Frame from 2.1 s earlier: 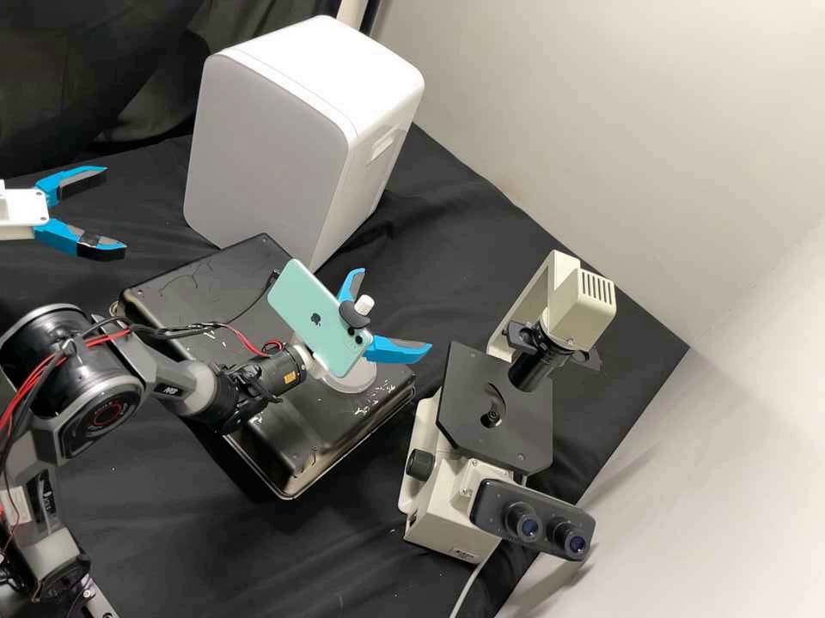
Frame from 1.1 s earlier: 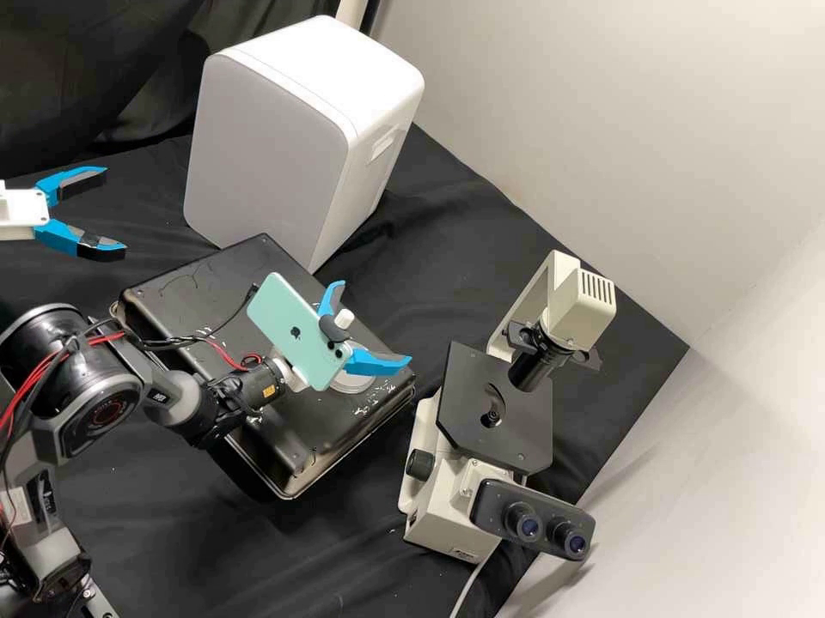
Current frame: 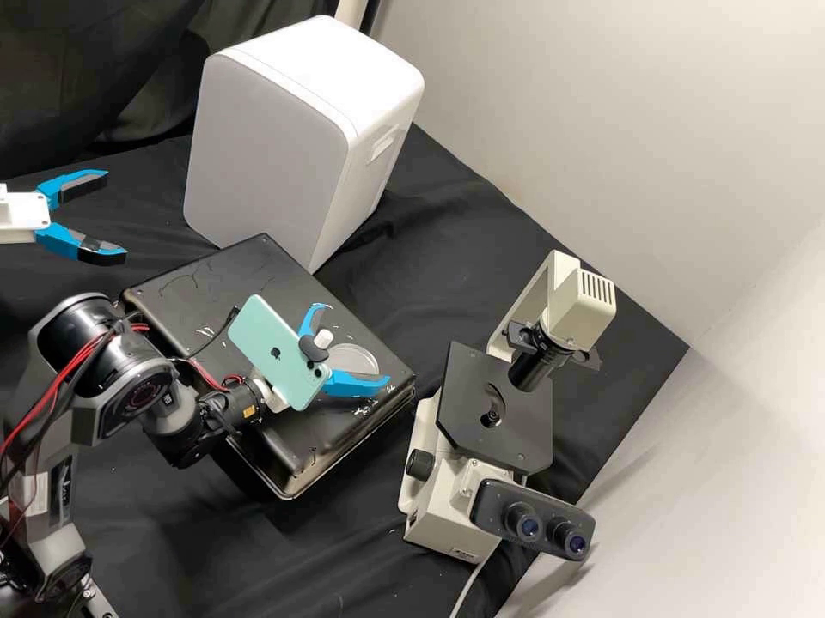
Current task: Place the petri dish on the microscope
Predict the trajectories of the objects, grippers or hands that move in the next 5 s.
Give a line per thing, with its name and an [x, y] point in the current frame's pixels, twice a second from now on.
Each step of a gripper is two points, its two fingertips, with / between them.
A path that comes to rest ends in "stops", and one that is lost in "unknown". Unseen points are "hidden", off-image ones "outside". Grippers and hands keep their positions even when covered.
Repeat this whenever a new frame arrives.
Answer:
right gripper: [325, 305]/[391, 380] [327, 306]/[392, 383] [327, 297]/[395, 372] [329, 305]/[397, 381] [324, 314]/[391, 390] [325, 323]/[388, 403] [329, 317]/[391, 397] [332, 310]/[393, 390] [337, 311]/[393, 384] [343, 316]/[391, 378] [349, 319]/[389, 372]

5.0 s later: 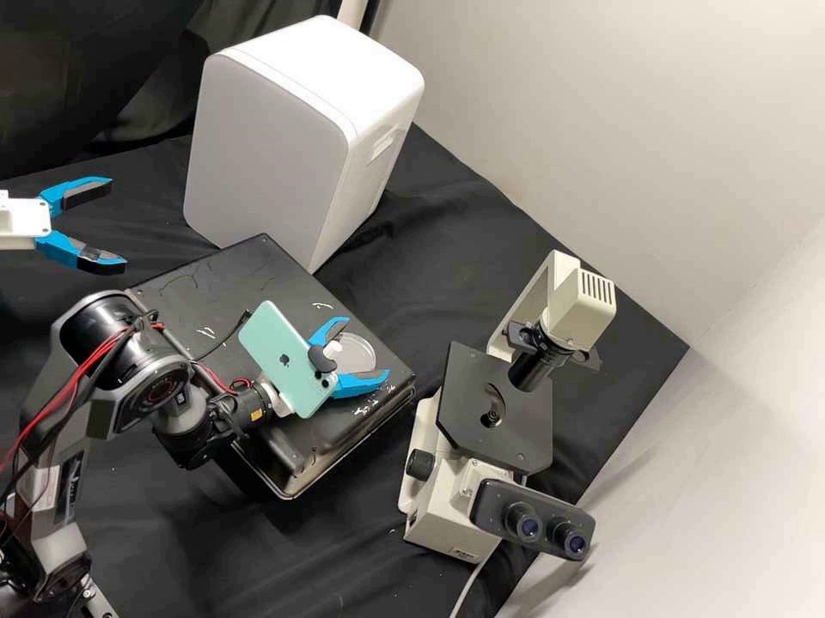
right gripper: [349, 319]/[389, 372] [347, 319]/[392, 377] [346, 318]/[396, 382] [340, 309]/[397, 379] [334, 299]/[398, 376] [321, 294]/[388, 369] [310, 306]/[373, 376] [306, 307]/[371, 375] [305, 305]/[373, 369] [310, 305]/[378, 369] [325, 308]/[390, 375]

